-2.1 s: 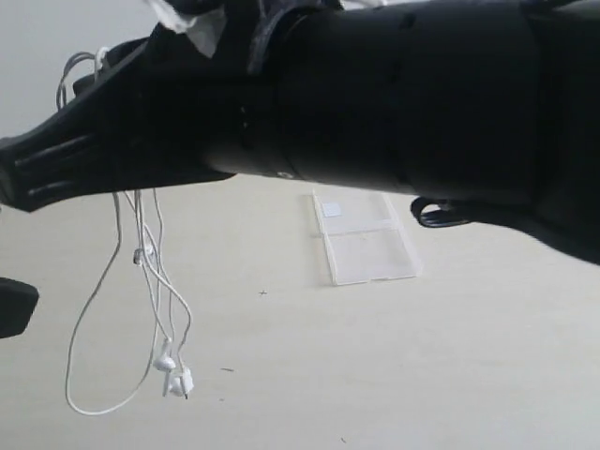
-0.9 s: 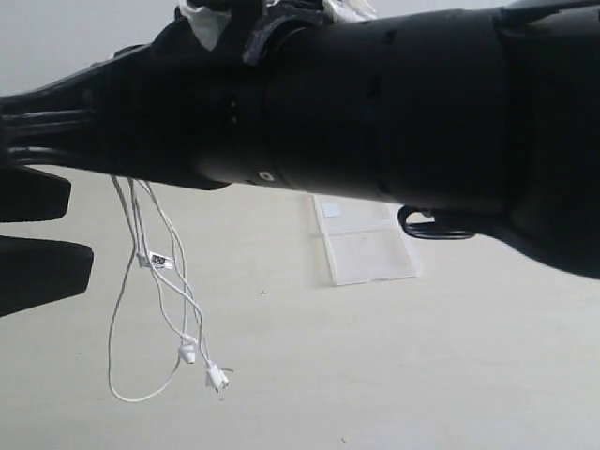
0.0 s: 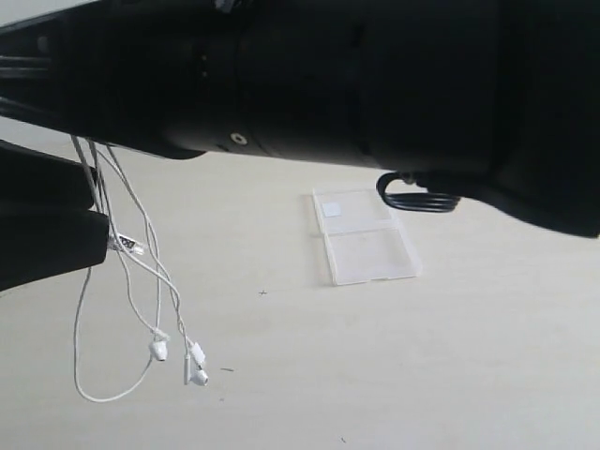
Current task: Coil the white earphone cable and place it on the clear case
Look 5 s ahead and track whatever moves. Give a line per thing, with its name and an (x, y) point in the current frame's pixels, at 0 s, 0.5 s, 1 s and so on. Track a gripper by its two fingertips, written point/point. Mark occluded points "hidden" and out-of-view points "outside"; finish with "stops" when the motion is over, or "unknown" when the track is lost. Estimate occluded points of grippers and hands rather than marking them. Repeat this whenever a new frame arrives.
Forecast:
white earphone cable: (122, 220) (118, 220) (98, 225) (80, 239) (80, 223) (81, 215) (92, 209) (94, 184) (80, 150) (61, 150) (54, 152)
left black gripper: (106, 231)/(94, 183) (109, 208)/(105, 201) (2, 141)/(0, 137) outside outside (0, 171)/(0, 167) outside outside (12, 131)/(6, 114) (89, 183)/(42, 122) (110, 182)/(73, 141)
right black gripper: (64, 53)/(73, 50) (68, 53)/(78, 50) (64, 58)/(73, 54) (36, 77)/(45, 73) (25, 42)/(35, 39) (25, 21)/(35, 17) (32, 20)/(41, 16) outside outside outside outside

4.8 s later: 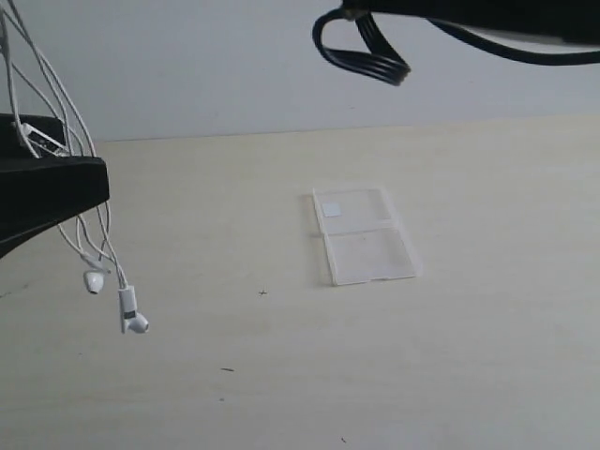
white earphone cable: (58, 150) (49, 155) (69, 150) (63, 152) (57, 153) (52, 155) (53, 155) (54, 155) (52, 141) (45, 129) (50, 140)
left black gripper: (106, 175)/(64, 133) (117, 192)/(86, 153) (70, 248)/(33, 173) (85, 226)/(43, 159) (99, 204)/(54, 145) (110, 183)/(64, 134) (109, 172)/(73, 135) (107, 161)/(82, 135) (103, 157)/(78, 135) (91, 167)/(78, 157) (109, 182)/(77, 155)

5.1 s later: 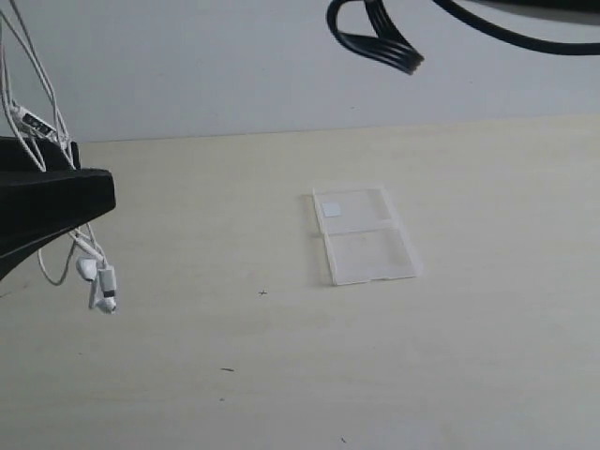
white earphone cable: (51, 143) (54, 143) (64, 155) (59, 146) (63, 150) (59, 148) (61, 147) (59, 149) (58, 145) (47, 127) (61, 122)
left black gripper: (112, 186)/(77, 155) (109, 225)/(67, 172) (53, 188)/(0, 136) (78, 184)/(20, 128) (122, 186)/(65, 127) (138, 187)/(93, 133) (137, 184)/(107, 145) (131, 177)/(113, 151) (122, 168)/(115, 158) (95, 144)/(90, 137) (64, 148)/(59, 142)

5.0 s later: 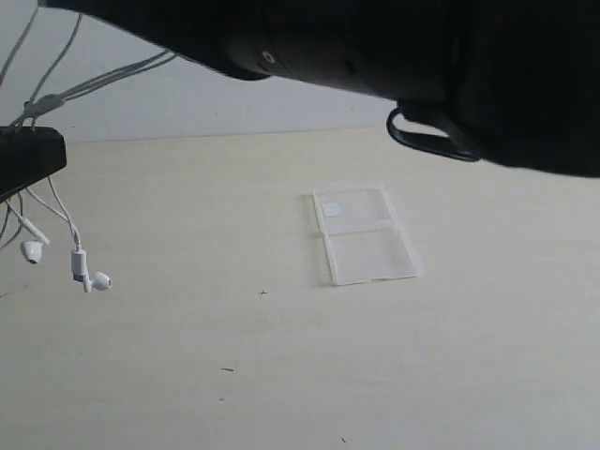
white earphone cable: (61, 122) (69, 122) (71, 132) (72, 179) (62, 220) (66, 267) (66, 283) (66, 293) (70, 292) (74, 286) (74, 267)
left black gripper: (64, 148)/(59, 142) (60, 147)/(55, 140) (44, 147)/(41, 141) (29, 181)/(25, 175) (7, 216)/(3, 210) outside outside outside outside outside outside
right black gripper: (211, 14)/(220, 11) (223, 48)/(232, 44) (229, 83)/(238, 79) (213, 171)/(222, 167) (160, 217)/(169, 213) (141, 260)/(146, 253) (121, 262)/(127, 255) (113, 271)/(119, 265) (114, 273)/(120, 266) (111, 271)/(117, 265) (105, 259)/(112, 253)

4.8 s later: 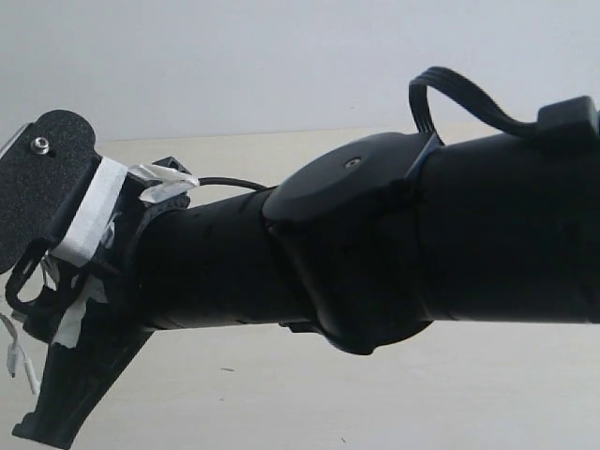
white earphone cable: (75, 277) (73, 253) (70, 230) (66, 218) (61, 206) (66, 208) (70, 209) (75, 211) (77, 214) (78, 216) (89, 225)
left black gripper: outside outside (8, 214)/(5, 207) (24, 197)/(20, 190) (39, 180)/(35, 173) (47, 183)/(42, 176) (54, 186)/(49, 179) (61, 189)/(56, 182) (64, 189)/(54, 173) (65, 191)/(49, 165) (64, 189)/(42, 157)
right black gripper: (108, 267)/(114, 261) (101, 247)/(108, 241) (94, 227)/(101, 221) (84, 210)/(92, 206) (75, 194)/(83, 190) (78, 197)/(86, 193) (80, 200)/(88, 197) (82, 203)/(91, 200) stops

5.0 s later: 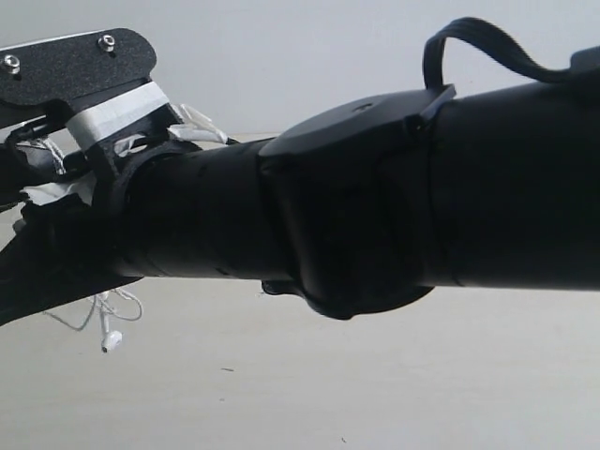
white earphone cable: (89, 225) (117, 202) (246, 127) (342, 114) (349, 125) (355, 136) (359, 170) (361, 204) (365, 226) (367, 234) (367, 235)
left black gripper: (64, 189)/(42, 157) (30, 172)/(0, 141) outside outside outside outside outside outside outside outside outside
right black gripper: (86, 203)/(95, 200) (114, 188)/(123, 184) (247, 105)/(254, 103) (342, 86)/(350, 84) (349, 99)/(356, 97) (355, 111)/(362, 109) (354, 152)/(360, 150) (353, 188)/(359, 186) (357, 208)/(364, 206) (359, 218)/(367, 216) (355, 223)/(375, 217)

